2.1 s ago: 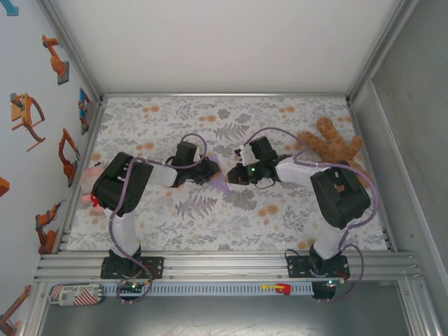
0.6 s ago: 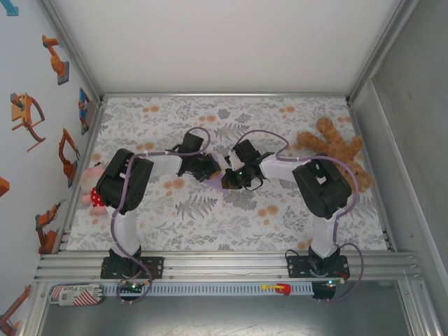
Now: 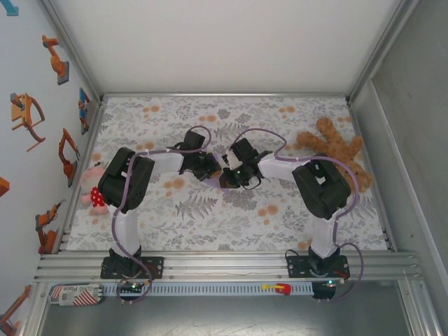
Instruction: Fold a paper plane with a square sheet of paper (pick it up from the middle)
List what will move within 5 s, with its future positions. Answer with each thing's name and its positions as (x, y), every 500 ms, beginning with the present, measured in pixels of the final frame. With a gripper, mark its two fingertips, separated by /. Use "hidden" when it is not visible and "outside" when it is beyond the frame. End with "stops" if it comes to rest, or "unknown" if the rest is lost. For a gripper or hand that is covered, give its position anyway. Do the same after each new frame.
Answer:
robot's left gripper: (219, 173)/(220, 172) (219, 173)/(220, 172) (219, 173)/(220, 172) (218, 173)/(220, 172) (218, 173)/(220, 172) (218, 173)/(220, 172) (219, 173)/(220, 172) (219, 169)/(220, 168) (222, 176)/(222, 176) (221, 178)/(221, 178) (209, 168)/(210, 168)
robot's right gripper: (220, 186)/(220, 186) (222, 187)/(222, 187) (223, 187)/(223, 187) (224, 188)/(224, 188) (230, 196)/(230, 196) (226, 189)/(226, 189) stops

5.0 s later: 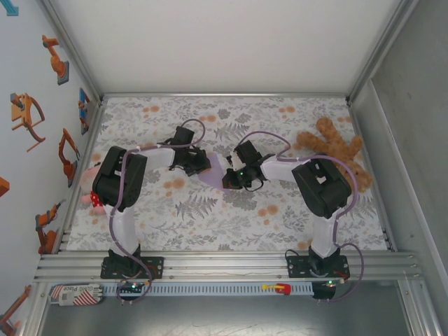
purple folded paper: (212, 171) (212, 171) (212, 171) (212, 171) (212, 171) (212, 171) (211, 167) (207, 149) (203, 138) (204, 137) (200, 139)
robot's left gripper: (209, 168)/(210, 168) (203, 162)/(204, 162) (194, 155)/(196, 154) (176, 143)/(183, 138) (169, 170)/(179, 160) (171, 169)/(181, 159) (176, 169)/(186, 159) (196, 155)/(204, 148) (204, 146)/(208, 143) (206, 142)/(208, 140) (207, 143)/(208, 143)
robot's right gripper: (224, 187)/(224, 187) (224, 187)/(224, 187) (224, 187)/(224, 187) (219, 170)/(222, 171) (221, 164)/(225, 165) (215, 168)/(219, 169) (215, 167)/(215, 167) (212, 139)/(212, 139) (210, 134)/(210, 134) stops

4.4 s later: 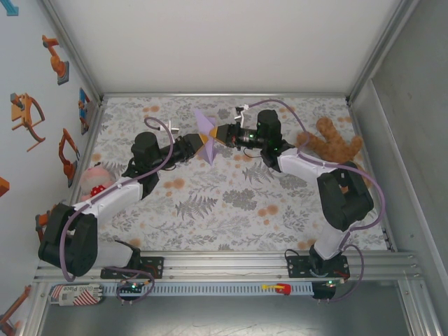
purple folded paper: (204, 137) (201, 139) (197, 140) (195, 145) (194, 152) (194, 158) (196, 158) (196, 158) (195, 158) (202, 161) (219, 166)
robot's left gripper: (206, 142)/(208, 140) (207, 143)/(208, 142) (204, 149)/(204, 148) (184, 142)/(186, 142) (184, 153)/(185, 154) (191, 165)/(193, 167) (195, 167)/(201, 170) (208, 177)/(220, 178) (182, 166)/(196, 162) (186, 166)/(199, 162) (214, 178)/(223, 175)
robot's right gripper: (210, 133)/(210, 133) (211, 133)/(211, 133) (229, 132)/(231, 135) (252, 139)/(259, 141) (265, 145)/(273, 147) (267, 149)/(275, 151) (266, 150)/(274, 152) (265, 152)/(274, 155) (261, 154)/(269, 157) (255, 158)/(264, 162) (240, 170)/(247, 175)

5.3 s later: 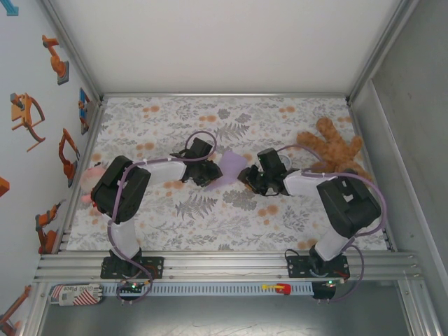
robot's left gripper: (216, 179)/(221, 177) (217, 180)/(220, 178) (217, 180)/(220, 178) (216, 181)/(220, 178) (214, 173)/(224, 172) (222, 174)/(231, 180) (223, 174)/(231, 181) (224, 177)/(230, 182) (226, 180)/(228, 182) (226, 184)/(227, 185) (228, 184)/(228, 184)
robot's right gripper: (239, 179)/(244, 184) (234, 178)/(239, 183) (232, 175)/(235, 179) (233, 174)/(233, 174) (236, 172)/(236, 173) (238, 171)/(238, 171) (238, 169)/(238, 169) (236, 169)/(236, 170) (235, 166)/(240, 174) (247, 159)/(255, 170) (249, 161)/(258, 169)

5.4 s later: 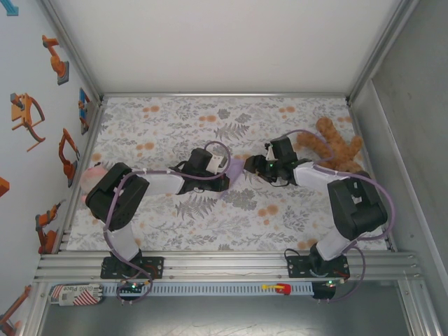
robot's left gripper: (230, 185)/(231, 185) (231, 188)/(231, 188) (231, 188)/(231, 188) (231, 188)/(233, 188) (231, 188)/(231, 188) (231, 188)/(231, 188) (231, 188)/(231, 188) (230, 187)/(231, 187) (228, 187)/(231, 186) (226, 190)/(231, 189) (225, 192)/(228, 192)
robot's right gripper: (245, 167)/(255, 172) (237, 173)/(248, 177) stops

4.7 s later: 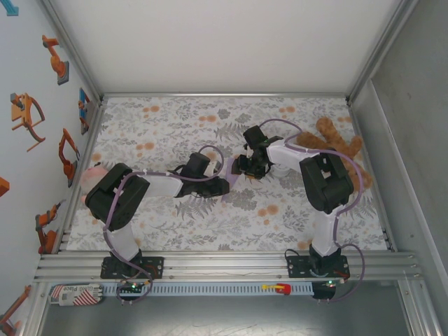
robot's right gripper: (235, 175)/(247, 178) (235, 175)/(248, 178) (236, 175)/(248, 178) (239, 171)/(251, 174) (230, 174)/(232, 174) (229, 177)/(230, 177) stops

